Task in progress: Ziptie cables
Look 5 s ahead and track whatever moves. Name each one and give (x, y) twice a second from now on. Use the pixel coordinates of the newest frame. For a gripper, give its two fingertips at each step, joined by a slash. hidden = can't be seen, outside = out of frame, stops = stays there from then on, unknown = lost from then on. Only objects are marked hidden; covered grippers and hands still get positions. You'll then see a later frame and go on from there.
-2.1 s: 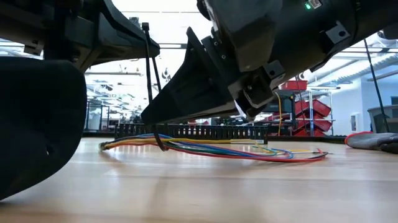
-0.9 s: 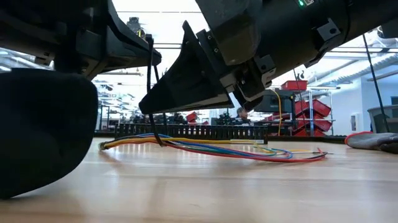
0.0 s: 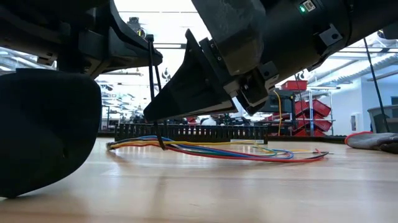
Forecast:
robot's left gripper: (163, 61)/(163, 61) (160, 59)/(160, 59) (160, 59)/(160, 59) (160, 60)/(160, 60) (164, 84)/(164, 84) (162, 84)/(162, 84) (158, 85)/(158, 85) (163, 84)/(163, 84) (162, 81)/(162, 81) (159, 68)/(159, 68) (158, 68)/(158, 68)
robot's right gripper: (148, 115)/(148, 115) (147, 113)/(147, 113) (147, 113)/(147, 113) (148, 106)/(148, 106) (140, 91)/(140, 91) (145, 93)/(145, 93) (153, 65)/(153, 65) (145, 64)/(145, 64) (148, 76)/(148, 76) (151, 83)/(151, 83) (149, 82)/(149, 82)

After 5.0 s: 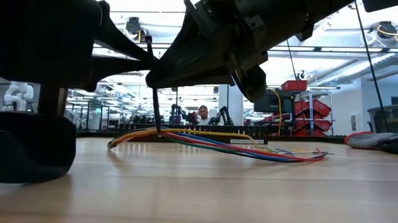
multicolored cable bundle: (218, 143) (211, 139) (219, 142) (218, 145) (218, 148) (218, 151) (218, 151) (218, 151) (212, 148) (207, 136) (206, 128)
black zip tie: (155, 87) (150, 84) (158, 86) (156, 88) (155, 90) (153, 92) (153, 92) (153, 92) (154, 90) (157, 79) (159, 71)
robot's left gripper: (158, 68)/(158, 68) (156, 71)/(156, 71) (158, 68)/(158, 68) (159, 66)/(159, 66) (159, 67)/(159, 67) (161, 70)/(161, 70) (161, 70)/(161, 70) (161, 70)/(161, 70) (163, 74)/(163, 74) (161, 92)/(161, 92) (160, 95)/(160, 95)
robot's right gripper: (149, 82)/(149, 82) (142, 62)/(142, 62) (153, 79)/(155, 81) (148, 75)/(160, 85) (153, 65)/(166, 80) (151, 56)/(164, 66) (142, 49)/(152, 57) (144, 50)/(144, 50) (156, 38)/(156, 38) (160, 26)/(160, 26) (156, 13)/(156, 13)

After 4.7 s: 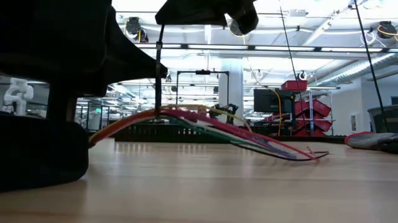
multicolored cable bundle: (206, 129) (205, 128) (185, 139) (204, 162) (204, 162) (186, 163) (185, 163) (189, 163) (198, 162) (196, 161) (183, 162)
black zip tie: (159, 72) (159, 71) (160, 85) (152, 116) (149, 116) (127, 122) (133, 110) (133, 103) (133, 94) (133, 89) (128, 97)
robot's left gripper: (160, 92)/(160, 92) (160, 94)/(160, 94) (164, 80)/(163, 91) (140, 87)/(137, 102) (128, 104)/(124, 117) (131, 48)/(130, 51) (129, 66)/(130, 58) (154, 55)/(154, 42) (132, 16)/(131, 4) (144, 52)/(143, 44) (145, 54)/(144, 47)
robot's right gripper: (159, 19)/(159, 19) (159, 19)/(159, 19) (164, 31)/(164, 31) (171, 49)/(171, 49) (170, 51)/(170, 51) (173, 60)/(173, 60) (158, 26)/(158, 26) (154, 12)/(154, 12) outside outside (147, 19)/(147, 19)

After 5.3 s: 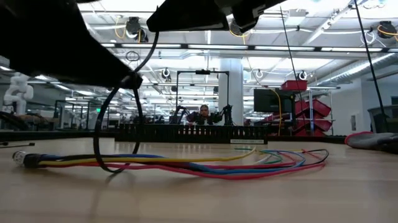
multicolored cable bundle: (177, 164) (178, 164) (178, 164) (192, 162) (198, 161) (204, 160) (210, 159) (212, 159) stops
black zip tie: (123, 111) (123, 110) (121, 110) (136, 102) (136, 96) (136, 90) (137, 84) (139, 85) stops
robot's left gripper: (137, 85)/(138, 82) (132, 73)/(131, 67) (137, 51)/(133, 39) (142, 72)/(139, 65) (139, 47)/(135, 36) (150, 72)/(148, 66) (151, 73)/(151, 72) (152, 91)/(152, 90) (148, 107)/(148, 107) (151, 102)/(151, 102) (153, 100)/(153, 100)
robot's right gripper: (151, 27)/(151, 27) (151, 27)/(151, 27) (149, 27)/(149, 27) (144, 7)/(144, 7) (146, 1)/(146, 1) outside outside outside outside outside (148, 42)/(165, 49)

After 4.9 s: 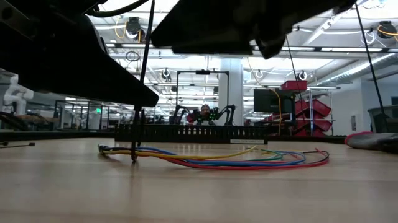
multicolored cable bundle: (214, 159) (214, 159) (214, 159) (216, 159) (218, 159) (218, 159) (213, 155) (217, 148) (222, 140) (220, 139) (219, 139)
black zip tie: (141, 85) (142, 85) (144, 85) (142, 86) (141, 85) (146, 79) (154, 66) (162, 60) (171, 54) stops
robot's left gripper: (153, 100)/(153, 100) (155, 96)/(155, 96) (155, 96)/(155, 96) (159, 89)/(159, 89) (153, 100)/(153, 100) (160, 85)/(160, 85) (168, 52)/(167, 51) (176, 25)/(176, 24) (186, 26)/(186, 25) (184, 20)/(184, 19) (185, 17)/(184, 16)
robot's right gripper: (154, 41)/(172, 49) (134, 39)/(150, 46) (141, 52)/(141, 52) (153, 27)/(153, 27) (160, 1)/(160, 1) outside outside/(208, 0) outside/(214, 1) outside/(237, 6) outside outside

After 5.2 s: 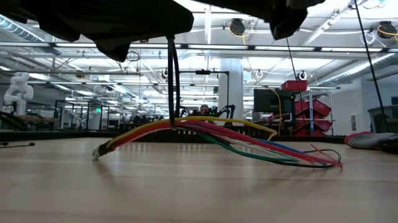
multicolored cable bundle: (219, 139) (220, 140) (222, 143) (232, 153) (234, 160) stops
black zip tie: (172, 51) (172, 53) (174, 56) (180, 67) (180, 77) (175, 85) (175, 85) (175, 86) (178, 86) (182, 85) (185, 84)
robot's left gripper: (185, 17)/(184, 17) (184, 21)/(184, 21) (187, 38)/(187, 38) (192, 81)/(192, 81) (191, 91)/(191, 90) (186, 102)/(186, 102) (187, 102)/(187, 102) (188, 101)/(188, 100) (189, 94)/(189, 94) (191, 85)/(191, 85) (196, 82)/(196, 82)
robot's right gripper: outside outside/(165, 1) outside (175, 2)/(175, 2) outside outside outside (168, 33)/(176, 44) (182, 33)/(190, 43) (175, 47)/(176, 48) (187, 39)/(187, 39)

